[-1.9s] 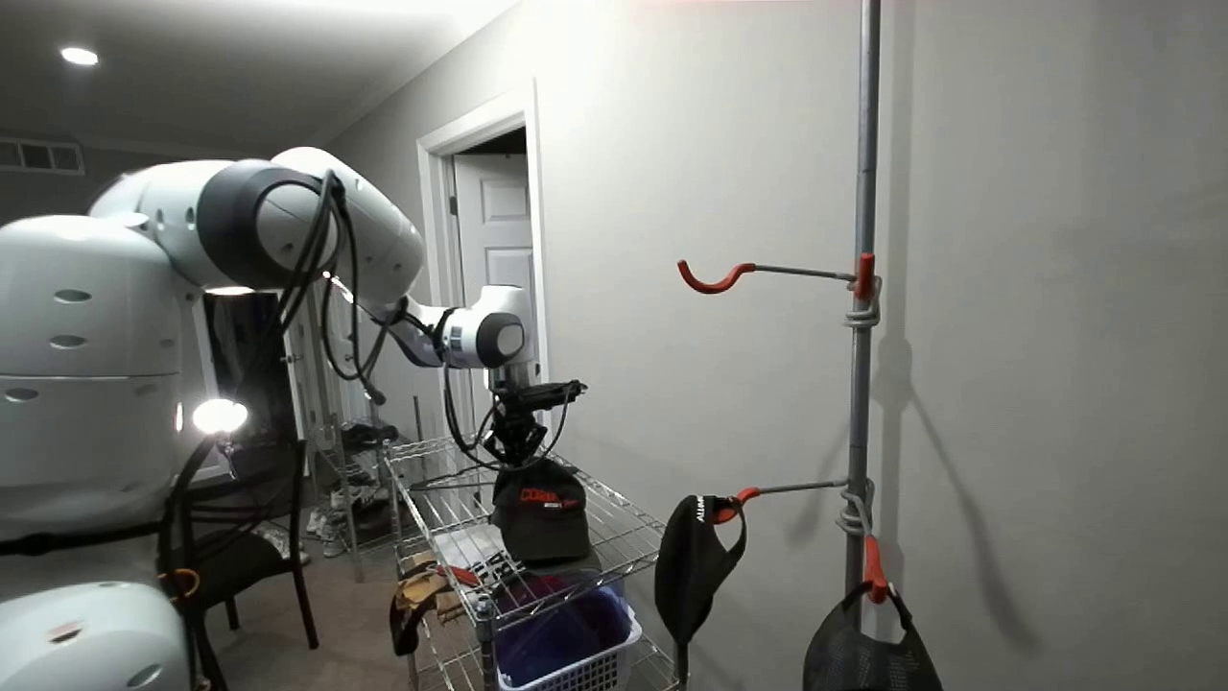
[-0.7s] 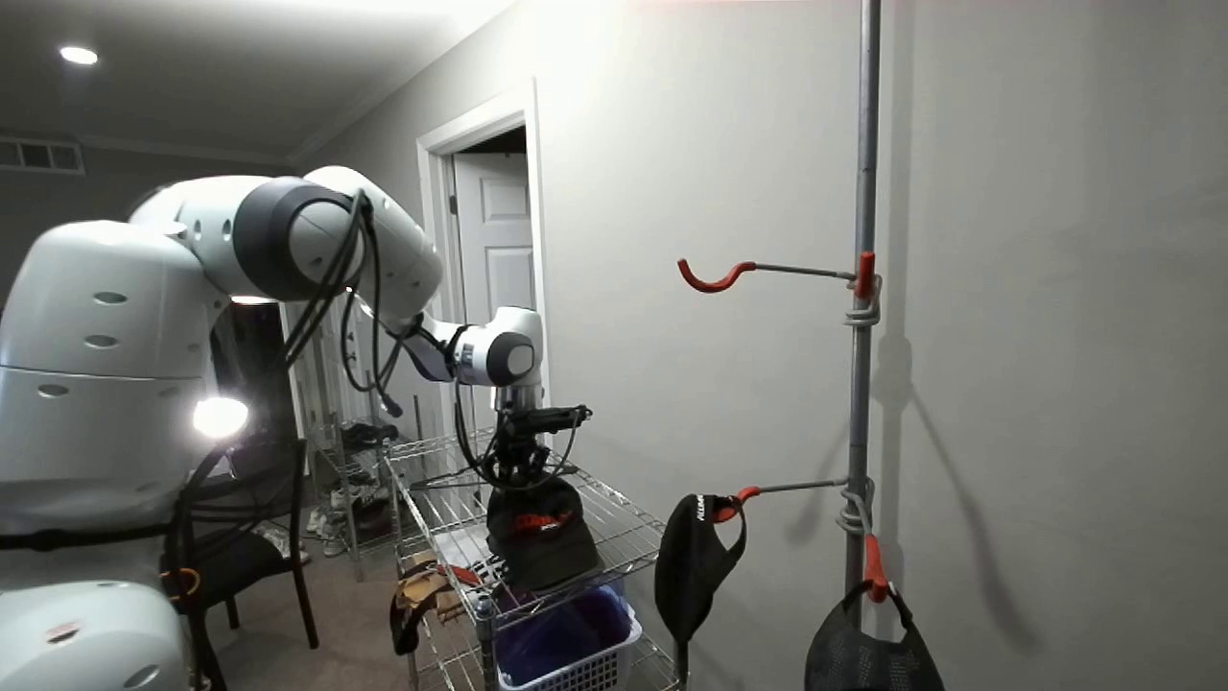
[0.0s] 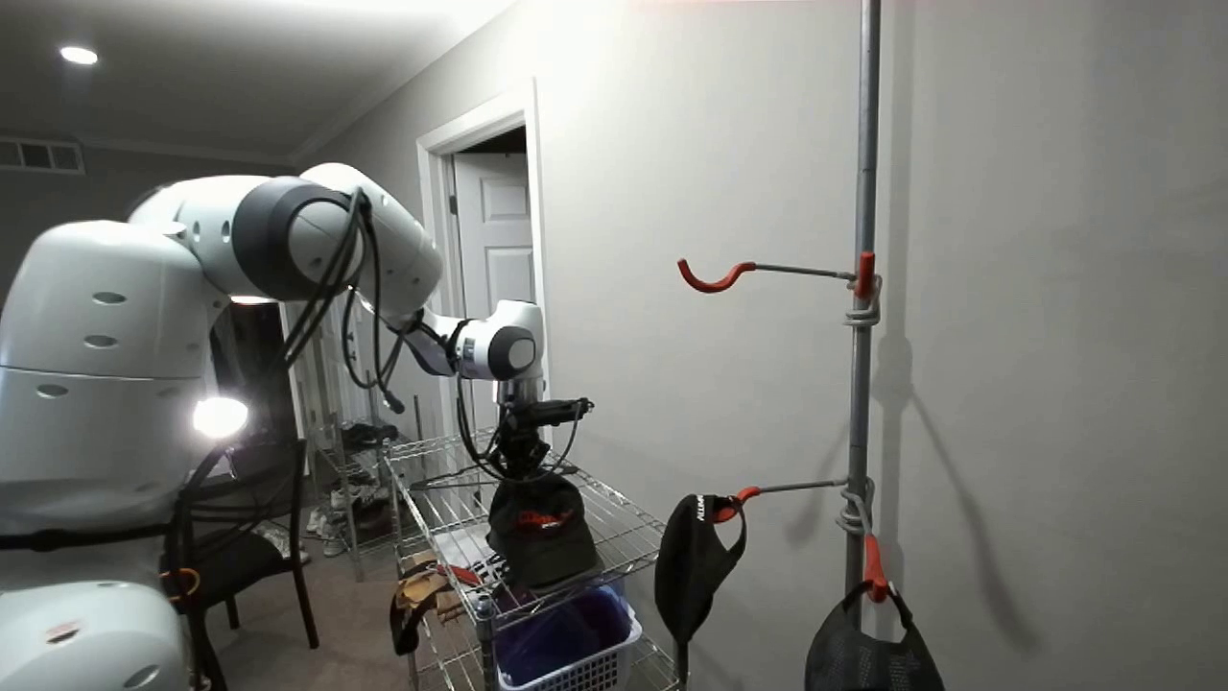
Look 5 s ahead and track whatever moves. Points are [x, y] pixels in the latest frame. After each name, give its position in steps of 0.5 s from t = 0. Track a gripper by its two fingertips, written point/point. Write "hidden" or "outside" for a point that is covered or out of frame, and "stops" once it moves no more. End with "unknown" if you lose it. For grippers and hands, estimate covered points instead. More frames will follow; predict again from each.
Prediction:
black cap with red lettering: [541, 528] [546, 494] [564, 432] [564, 420] [566, 382] [599, 384] [641, 414] [687, 407] [731, 372] [776, 336] [852, 230]
gripper: [518, 496]/[517, 496] [538, 451]/[537, 452] [558, 391]/[557, 391] [558, 377]/[558, 377] [564, 333]/[563, 333] [598, 323]/[597, 324] [641, 345]/[640, 345] [673, 373]/[671, 373] [719, 332]/[718, 332] [757, 263]/[756, 263] [790, 150]/[789, 151]

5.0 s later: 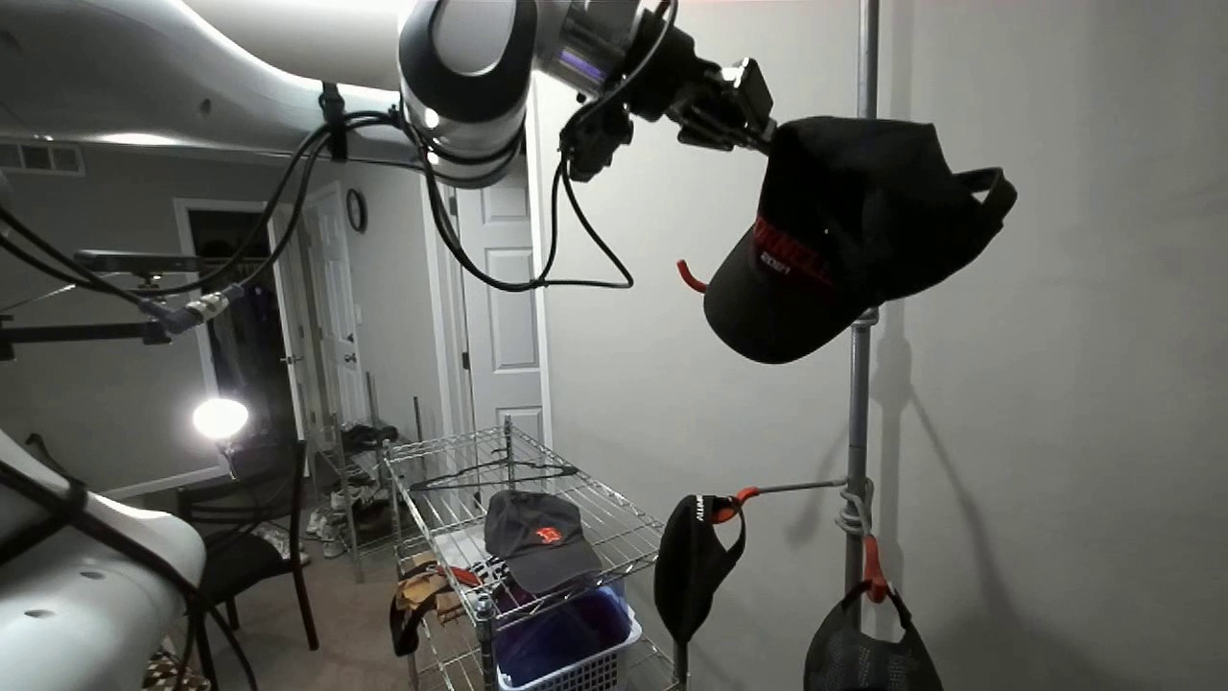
black cap with red lettering: [852, 230] [802, 238] [795, 307] [792, 381] [934, 385] [865, 415] [845, 411] [863, 410] [865, 406] [865, 413] [915, 423]
gripper: [790, 150]/[789, 151] [762, 159]/[761, 160] [746, 241]/[745, 242] [721, 293]/[718, 295] [723, 284]/[690, 304] [723, 277]/[663, 311] [649, 350]/[590, 369] [600, 395]/[545, 413] [567, 420]/[519, 442] [546, 457]/[500, 474] [532, 483]/[490, 500]

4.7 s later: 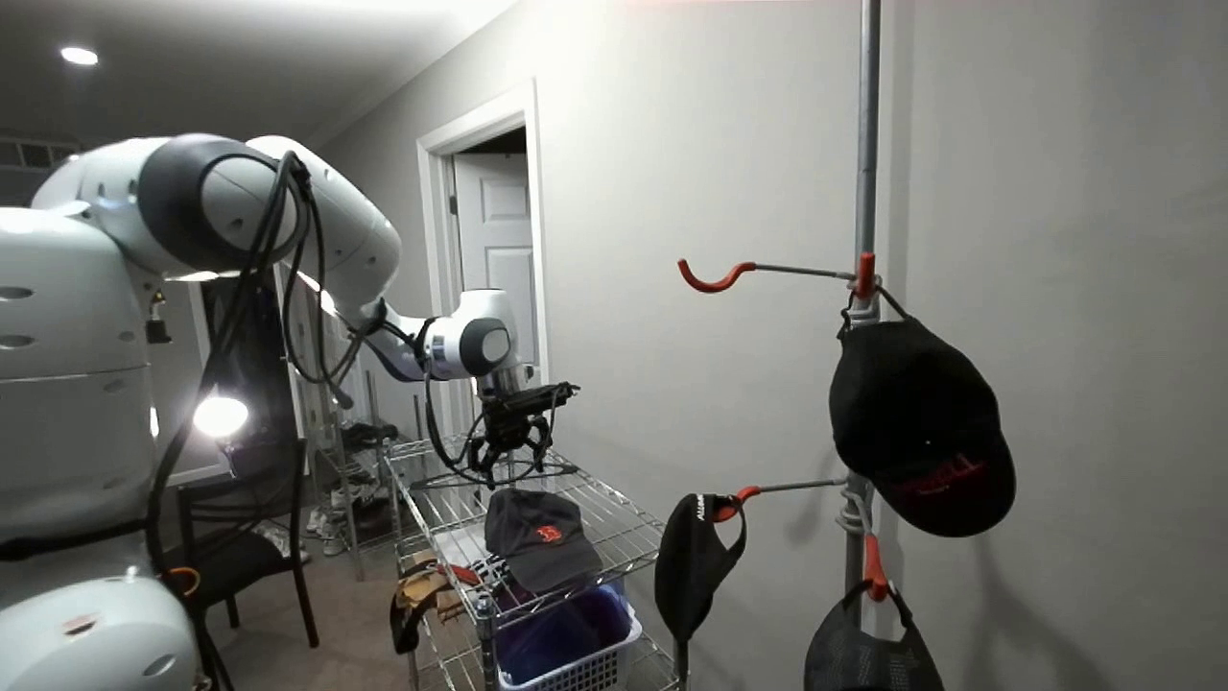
black cap with red lettering: [919, 422] [911, 424] [891, 423] [860, 414] [878, 419] [848, 413] [848, 414] [867, 418] stops
gray cap with red B logo: [541, 541] [541, 543] [541, 545] [553, 537] [587, 490] [614, 431] [623, 381] [608, 351] [576, 330] [567, 315] [587, 310]
gripper: [539, 472]/[494, 489] [530, 489]/[489, 506] [534, 515]/[511, 525] [538, 512]/[535, 513] [581, 448]/[579, 449] [616, 387]/[615, 388] [626, 329]/[625, 330] [607, 311]/[606, 312] [569, 282]/[567, 283] [565, 261]/[564, 262] [580, 251]/[578, 252]

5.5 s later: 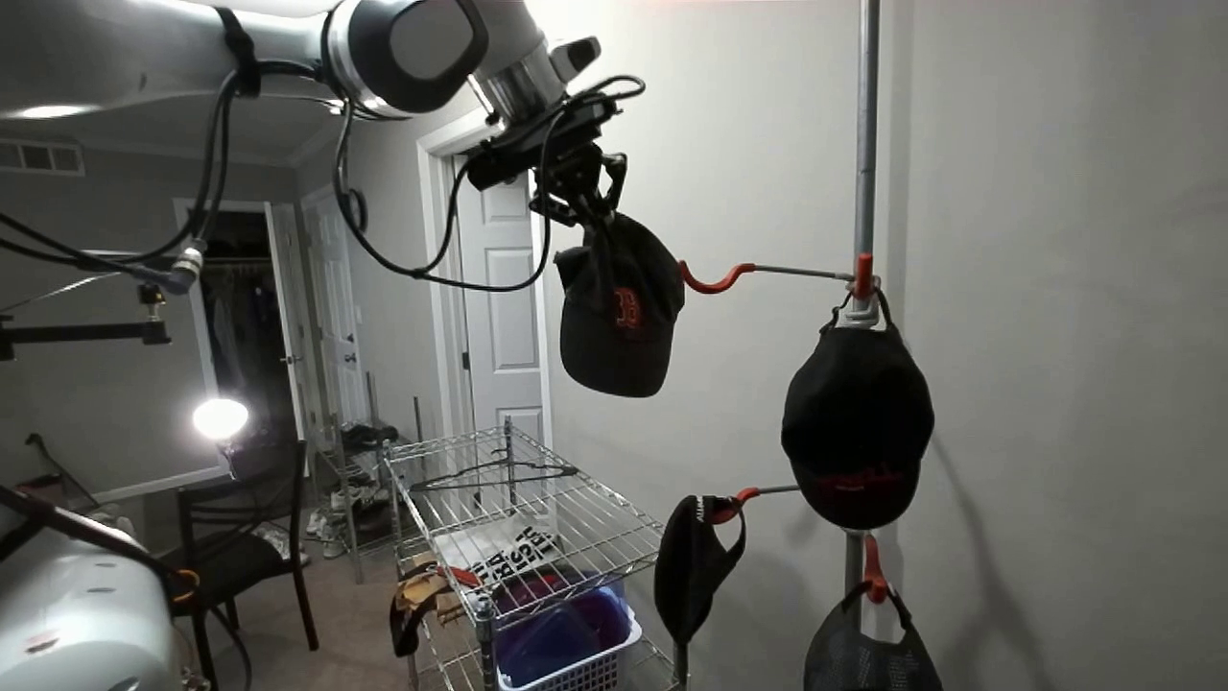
gray cap with red B logo: [620, 305] [645, 282] [661, 283] [676, 286] [689, 291] [688, 311] [687, 332] [688, 334] [690, 344] [687, 350] [683, 352]
gripper: [612, 241]/[609, 241] [631, 217]/[629, 218] [646, 189]/[644, 190] [651, 178]/[649, 179] [667, 235]/[666, 236] [670, 278]/[664, 282] [681, 282]/[653, 299] [705, 308]/[650, 336] [682, 370]/[613, 400] [627, 365]/[559, 400] [613, 367]/[546, 401]

